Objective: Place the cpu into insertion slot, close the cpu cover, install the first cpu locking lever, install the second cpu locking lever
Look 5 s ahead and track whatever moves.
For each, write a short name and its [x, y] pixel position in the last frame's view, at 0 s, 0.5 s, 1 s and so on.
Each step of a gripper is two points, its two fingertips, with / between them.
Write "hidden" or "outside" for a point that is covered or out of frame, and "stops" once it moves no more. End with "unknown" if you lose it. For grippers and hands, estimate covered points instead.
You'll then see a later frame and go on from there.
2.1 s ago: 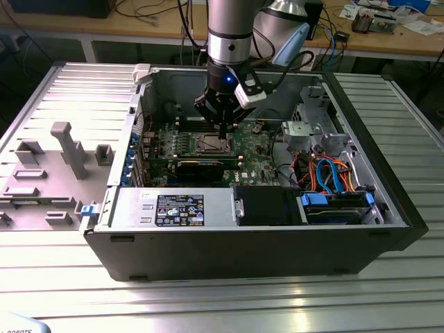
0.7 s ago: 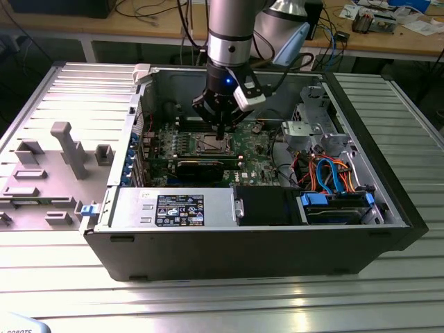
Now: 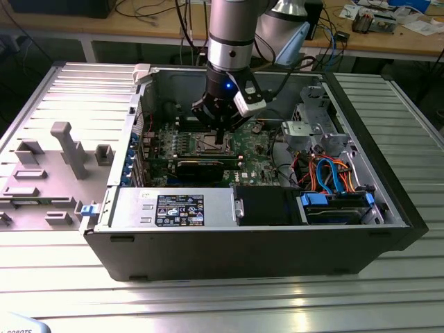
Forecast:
second metal CPU locking lever: [223, 146] [223, 146] [223, 147] [222, 147] [221, 147] [219, 148] [218, 149] [216, 150] stops
gripper: [220, 142]/[220, 142] [220, 143]/[220, 143] [220, 143]/[220, 143] [219, 143]/[219, 143] [214, 144]/[214, 144] [208, 145]/[208, 145] [207, 145]/[207, 145] [207, 147]/[206, 147] [204, 148]/[204, 148] [201, 150]/[201, 150] [201, 153]/[200, 153]

